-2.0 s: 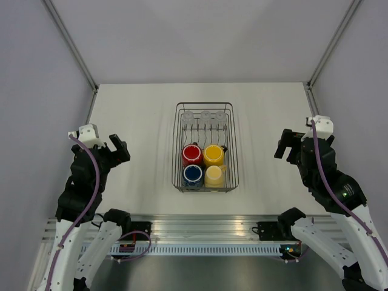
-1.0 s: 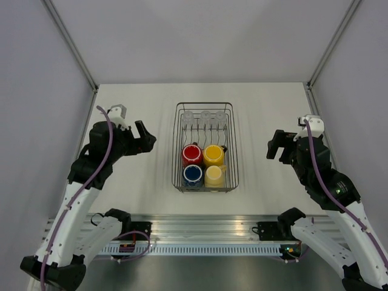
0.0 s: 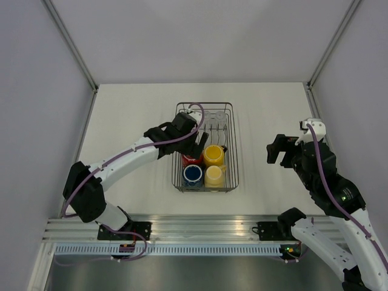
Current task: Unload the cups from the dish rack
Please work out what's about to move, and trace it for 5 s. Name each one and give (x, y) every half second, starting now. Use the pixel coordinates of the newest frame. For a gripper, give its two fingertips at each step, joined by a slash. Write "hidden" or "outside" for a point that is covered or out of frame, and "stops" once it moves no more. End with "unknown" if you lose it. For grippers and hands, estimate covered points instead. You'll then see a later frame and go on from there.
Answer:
red mug: (192, 156) (192, 156) (192, 156) (191, 156) (188, 150) (191, 146) (204, 149) (206, 150) (200, 153) (207, 149) (234, 132)
robot's left gripper: (182, 145)/(201, 153) (184, 148)/(201, 157) (184, 151)/(202, 160) (184, 150)/(200, 159) (180, 143)/(198, 150) (180, 140)/(198, 144) (199, 145)/(209, 148) (205, 147)/(208, 147) (200, 151)/(201, 149) (186, 145)/(189, 141) (165, 135)/(179, 135)
robot's right gripper: (268, 146)/(292, 146) (267, 146)/(291, 146) (266, 146)/(290, 147) (266, 147)/(290, 147) (264, 146)/(288, 146) (244, 149)/(262, 145) (220, 161)/(224, 151) (211, 167)/(209, 159) (200, 162)/(200, 161) (206, 157)/(206, 157) (227, 132)/(228, 132)

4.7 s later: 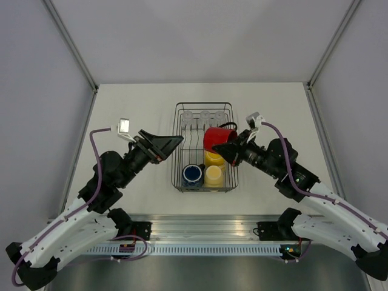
red mug: (219, 140) (248, 124) (256, 127) (258, 129) stops
robot's left gripper: (174, 140)/(182, 136) (159, 142)/(177, 146) (146, 153)/(166, 160) (145, 153)/(165, 160) (147, 153)/(168, 160) (161, 148)/(182, 155) (199, 143)/(217, 156) (209, 144)/(225, 158) (209, 147)/(224, 160) stops
robot's right gripper: (214, 145)/(215, 145) (241, 127)/(242, 127) (249, 129)/(249, 129) (250, 133)/(250, 133) (249, 130)/(257, 128) (254, 110)/(277, 110) (249, 135)/(268, 130) (248, 143)/(265, 136) stops

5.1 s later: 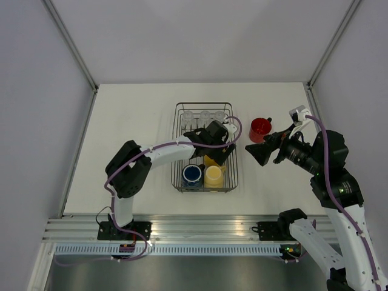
bright yellow mug with black handle: (215, 155) (213, 154) (214, 147) (217, 145) (217, 144) (215, 145) (214, 147) (224, 142) (245, 129) hidden (290, 128)
robot's left gripper: (211, 148)/(224, 160) (209, 146)/(223, 158) (206, 133)/(223, 143) (213, 138)/(226, 144) (219, 139)/(224, 139) (221, 142)/(222, 137) (217, 145)/(217, 138) (213, 144)/(214, 136) (184, 137)/(193, 132) (164, 145)/(181, 151) (150, 155)/(168, 166)
robot's right gripper: (247, 145)/(263, 137) (248, 145)/(265, 136) (248, 143)/(265, 136) (236, 156)/(243, 143) (231, 163)/(231, 148) (213, 162)/(213, 153) (209, 156)/(209, 155) (219, 151)/(220, 150) (238, 132)/(239, 132) (274, 117)/(275, 117) (280, 128)/(282, 128)

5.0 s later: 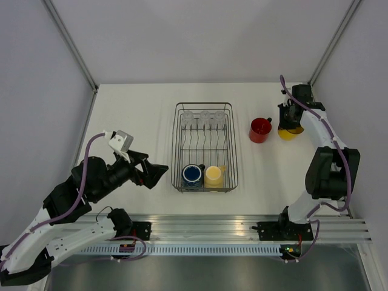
dark blue mug: (193, 176) (193, 176) (193, 176) (193, 176) (193, 176) (193, 176) (193, 176) (193, 176) (190, 176) (188, 167) (192, 158)
robot's left gripper: (150, 155)/(168, 166) (147, 161)/(165, 172) (146, 161)/(164, 172) (147, 159)/(166, 169) (166, 149)/(188, 156) (179, 160)/(198, 172) (184, 167)/(201, 180) (186, 169)/(202, 182) (186, 168)/(202, 180) (180, 161)/(197, 172) (177, 146)/(197, 154)
robot's right gripper: (280, 128)/(282, 128) (276, 136)/(277, 136) (276, 134)/(279, 134) (282, 121)/(289, 121) (269, 112)/(289, 114) (262, 118)/(278, 118) (252, 127)/(268, 123) (251, 129)/(266, 124) (250, 129)/(266, 124) (250, 129)/(265, 124) (235, 136)/(245, 127)

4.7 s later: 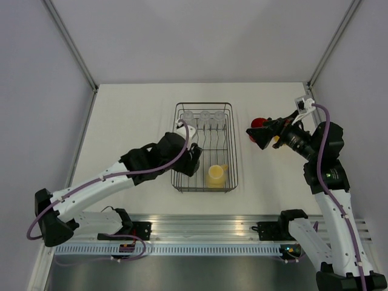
dark blue mug: (187, 161) (197, 155) (207, 148) (211, 151) (213, 152) (223, 148) hidden (263, 149) (259, 156) stops
robot's left gripper: (177, 154)/(196, 164) (184, 141)/(200, 147) (202, 145)/(209, 145) (210, 152)/(210, 147) (210, 151)/(210, 145) (190, 139)/(200, 134) (164, 135)/(183, 140) (152, 153)/(173, 162) (147, 158)/(168, 167) stops
robot's right gripper: (248, 129)/(262, 123) (227, 157)/(231, 142) (219, 171)/(218, 150) (210, 169)/(209, 162) (212, 166)/(212, 166) (223, 152)/(223, 151) (246, 150)/(247, 150) (255, 150)/(256, 150) (250, 157)/(250, 157) stops

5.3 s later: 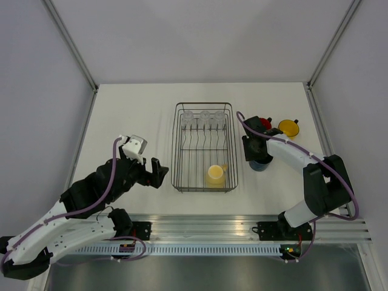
pale yellow mug: (216, 176) (216, 176) (216, 176) (216, 176) (215, 177) (214, 177) (212, 176) (210, 160) (219, 156) (234, 157) (240, 157)
robot's left gripper: (147, 159)/(168, 168) (160, 154)/(181, 162) (202, 160)/(222, 174) (210, 165)/(227, 181) (210, 169)/(226, 183) (212, 170)/(225, 182) (207, 167)/(221, 179) (200, 151)/(217, 159) (210, 149)/(222, 150) (231, 153)/(237, 149) (239, 153)/(242, 148)
robot's right gripper: (249, 160)/(256, 159) (249, 143)/(271, 142) (268, 135)/(292, 135) (266, 143)/(290, 141) (264, 144)/(288, 142) (264, 145)/(287, 142) (263, 147)/(286, 143) (249, 156)/(267, 146) (235, 179)/(239, 157) (240, 180)/(242, 156) (240, 171)/(240, 166)

